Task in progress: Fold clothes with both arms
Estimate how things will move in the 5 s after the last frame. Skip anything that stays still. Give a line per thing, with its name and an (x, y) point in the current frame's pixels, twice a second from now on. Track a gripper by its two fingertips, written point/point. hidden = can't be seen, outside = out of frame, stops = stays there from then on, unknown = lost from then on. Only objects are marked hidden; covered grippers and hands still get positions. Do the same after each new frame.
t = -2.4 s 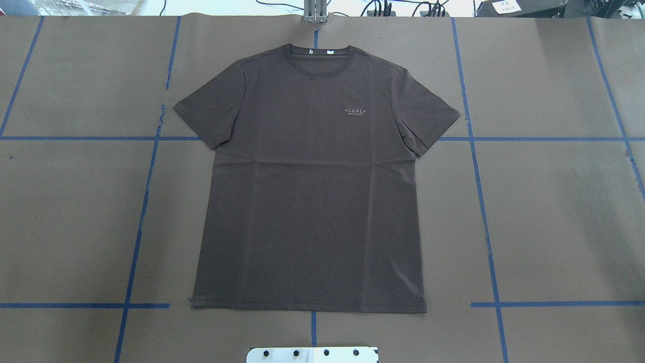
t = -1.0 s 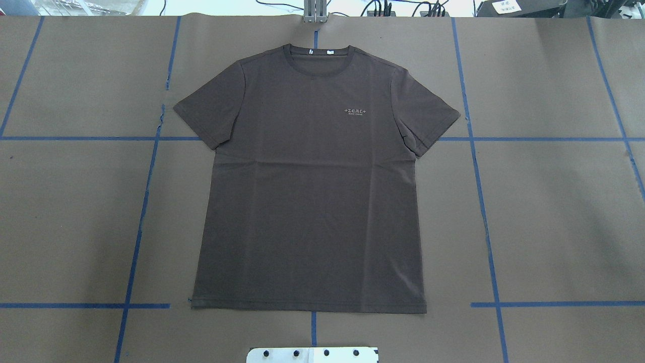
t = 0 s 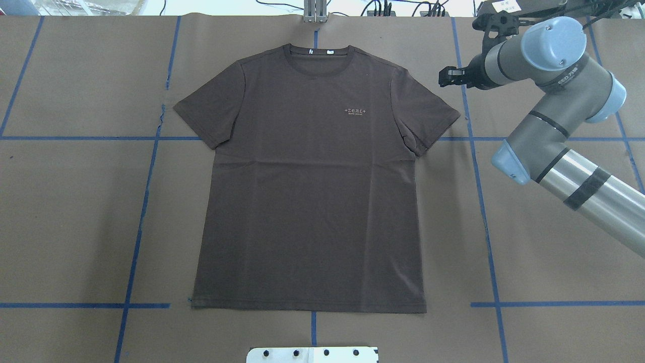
robot's right gripper: (442, 84)/(468, 85) (440, 99)/(460, 99) (438, 106)/(458, 107) (438, 107)/(458, 107) (440, 106)/(460, 106) (440, 107)/(460, 108) (440, 109)/(457, 109) (446, 105)/(446, 105) (433, 94)/(433, 94) (386, 88)/(386, 88) (365, 88)/(365, 88)

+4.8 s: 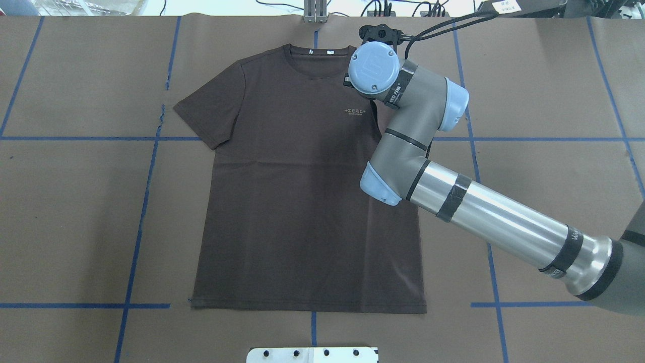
robot's left gripper: outside outside outside (68, 69)/(96, 73) (145, 82)/(164, 81) (164, 97)/(183, 96) (169, 104)/(187, 104) (167, 104)/(185, 104) (170, 106)/(186, 106) (174, 109)/(187, 109) (185, 108)/(186, 108)
robot's right gripper: (371, 88)/(372, 88) (353, 84)/(363, 86) (379, 45)/(417, 47) (497, 37)/(536, 33) (534, 48)/(573, 41) stops

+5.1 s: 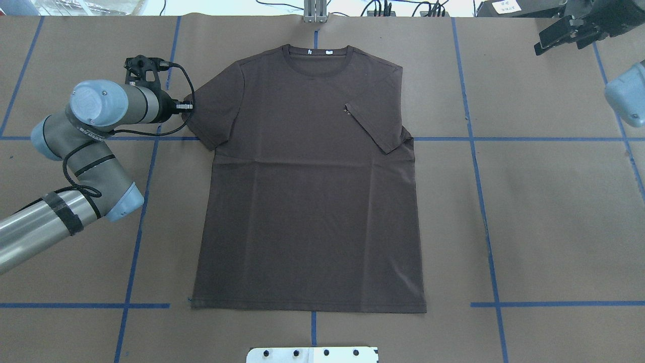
robot's left gripper: (187, 106)/(188, 106) (219, 99)/(220, 99) (247, 103)/(247, 103) (244, 102)/(260, 101) (225, 111)/(261, 112) (226, 169)/(262, 167) (209, 249)/(244, 246) (191, 288)/(218, 285) (190, 299)/(216, 297) (196, 300)/(213, 298) (207, 298)/(208, 298)
robot's right gripper: (538, 51)/(577, 45) (538, 51)/(577, 45) (538, 51)/(577, 45) (532, 51)/(572, 47) (475, 86)/(516, 91) (419, 184)/(460, 194) (407, 246)/(448, 257) (406, 252)/(447, 262) stops

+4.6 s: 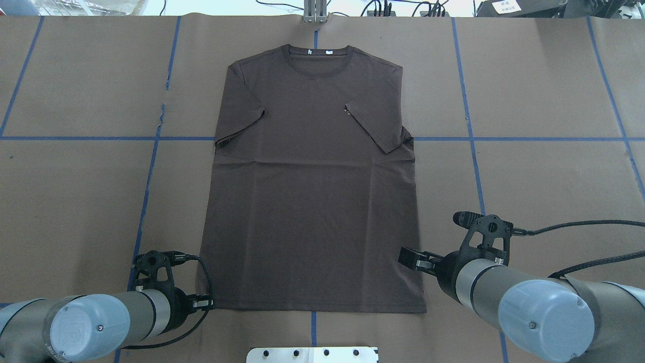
dark brown T-shirt: (312, 183) (312, 183) (313, 183) (313, 183) (314, 183) (315, 184) (313, 182) (311, 180) (309, 176) (311, 170) (311, 167)
robot's left gripper: (201, 299)/(209, 298) (208, 298)/(209, 298) (213, 298)/(214, 298) (214, 299)/(215, 299) (214, 299)/(215, 299) (221, 300)/(222, 299) (211, 324)/(212, 324) (198, 290)/(199, 290) (191, 184)/(192, 184) (208, 126)/(209, 126) (212, 106)/(212, 106)
robot's right gripper: (407, 253)/(449, 262) (402, 263)/(442, 273) (407, 288)/(433, 295) (409, 298)/(434, 304) (415, 300)/(424, 302) (421, 298)/(423, 299) (445, 312)/(447, 313) (444, 278)/(446, 278) (427, 178)/(428, 178) (421, 118)/(422, 119) (405, 101)/(406, 101)

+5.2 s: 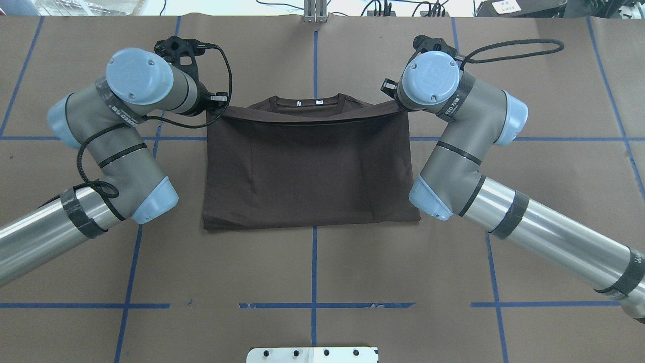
dark brown T-shirt: (310, 165) (309, 164) (307, 162) (307, 162) (307, 162) (307, 162) (307, 162) (307, 162) (294, 154) (260, 126) (254, 119)
robot's left gripper: (214, 106)/(215, 106) (213, 108)/(214, 108) (187, 133)/(209, 135) (196, 191)/(224, 188) (205, 203)/(221, 201) (199, 209)/(215, 207) (209, 218)/(213, 218) (206, 210)/(207, 210) (162, 136)/(163, 136) (168, 68)/(168, 68) (161, 56)/(177, 59)
robot's right gripper: (406, 102)/(407, 103) (402, 104)/(412, 107) (394, 100)/(428, 108) (395, 100)/(431, 109) (396, 100)/(432, 108) (399, 102)/(434, 110) (401, 103)/(436, 111) (401, 103)/(436, 111) (402, 103)/(437, 110) (403, 100)/(438, 108) (394, 99)/(430, 108)

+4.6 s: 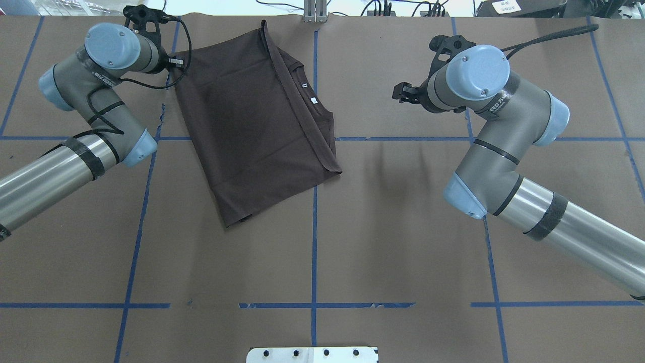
dark brown T-shirt: (257, 121) (252, 118) (252, 118) (252, 118) (252, 118) (252, 118) (252, 118) (258, 123) (282, 142) (306, 161) (312, 168)
robot's left gripper: (167, 60)/(168, 60) (161, 60)/(182, 65) (152, 66)/(184, 74) (151, 69)/(183, 76) (151, 70)/(184, 77) (151, 71)/(184, 78) (149, 73)/(181, 80) (154, 76)/(186, 84) (162, 80)/(194, 88) stops
robot's right gripper: (403, 100)/(438, 108) (382, 95)/(417, 105) (341, 96)/(366, 106) (319, 110)/(338, 117) (319, 121)/(336, 126) (320, 127)/(334, 131) (325, 130)/(331, 132) (329, 131)/(329, 131) (362, 166)/(362, 166) (380, 201)/(380, 201) (379, 209)/(389, 210)

